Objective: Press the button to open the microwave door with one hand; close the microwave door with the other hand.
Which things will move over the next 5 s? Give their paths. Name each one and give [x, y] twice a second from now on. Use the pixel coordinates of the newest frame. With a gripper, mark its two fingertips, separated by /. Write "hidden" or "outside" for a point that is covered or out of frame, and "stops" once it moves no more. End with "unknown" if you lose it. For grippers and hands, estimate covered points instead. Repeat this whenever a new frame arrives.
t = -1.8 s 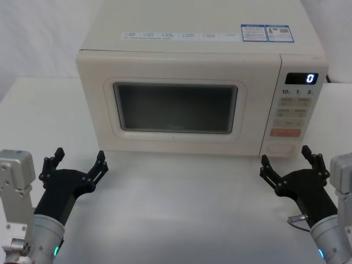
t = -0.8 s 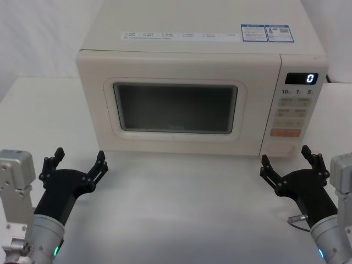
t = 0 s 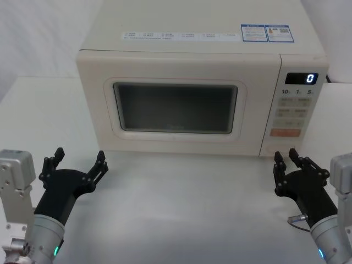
right gripper: [277, 153]/[293, 150] [281, 154]/[291, 152] [284, 154]/[289, 153] [282, 152]/[287, 151] [280, 150]/[284, 149] [276, 152]/[280, 151] [273, 153]/[277, 152] [275, 152]/[279, 151] [275, 151]/[279, 150] [277, 149]/[281, 149] [280, 148]/[284, 148]

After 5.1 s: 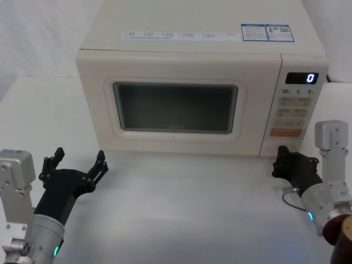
cream microwave door with window: [179, 101] [179, 101] [178, 101] [158, 136] [140, 158] [126, 161] [117, 163] stops
right gripper: [281, 147]/[284, 147] [281, 147]/[284, 147] [279, 144]/[283, 144] [278, 144]/[282, 144] [279, 145]/[283, 145] [283, 148]/[287, 148] [294, 144]/[298, 144] [317, 130]/[319, 130] [339, 116]/[339, 116] [351, 109]/[351, 108] [350, 110]/[351, 107]

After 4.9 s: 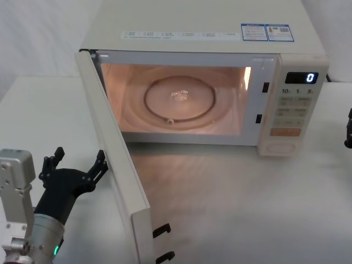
left gripper: [61, 149]/[101, 152] [61, 149]/[101, 152] [61, 149]/[101, 152] [61, 149]/[101, 152] [61, 149]/[101, 152] [65, 150]/[96, 152] [71, 151]/[89, 152] [78, 152]/[82, 152] [71, 156]/[76, 157] [63, 161]/[68, 162] [83, 169]/[88, 173]
right gripper: [351, 109]/[351, 107] [343, 110]/[351, 105] [337, 111]/[351, 104] stops

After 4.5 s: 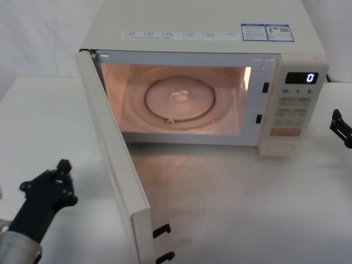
cream microwave door with window: [117, 163] [117, 163] [120, 162] [129, 161] [141, 157] [153, 152] [164, 140] [175, 128] [178, 117] [179, 109] [180, 105]
left gripper: [63, 161]/[68, 162] [83, 169]/[88, 173] [104, 176]/[110, 180] [127, 178]/[132, 182] [148, 169]/[153, 173] [170, 160]/[174, 164] [196, 142]/[200, 147] [223, 125]/[227, 129] [232, 102]/[236, 106] [238, 89]/[242, 92] [246, 83]/[249, 86]

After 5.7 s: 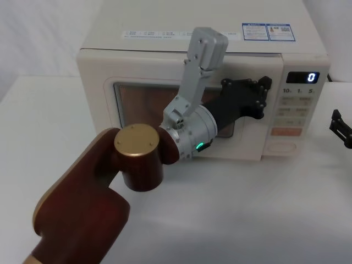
left gripper: [266, 78]/[269, 80] [266, 78]/[270, 80] [264, 76]/[268, 79] [246, 84]/[250, 87] [219, 99]/[224, 102] [193, 114]/[197, 117] [128, 134]/[132, 135] [86, 147]/[90, 148] [66, 153]/[71, 153] [63, 153]/[67, 154] [69, 151]/[73, 151]

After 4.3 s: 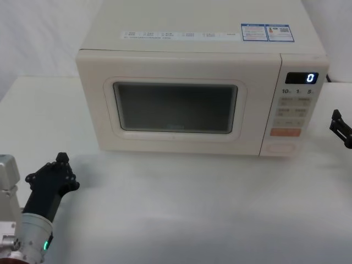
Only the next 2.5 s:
left gripper: [61, 154]/[65, 155] [67, 152]/[71, 152] [73, 149]/[77, 150] [76, 147]/[84, 148] [70, 145]/[92, 146] [63, 145]/[98, 147]

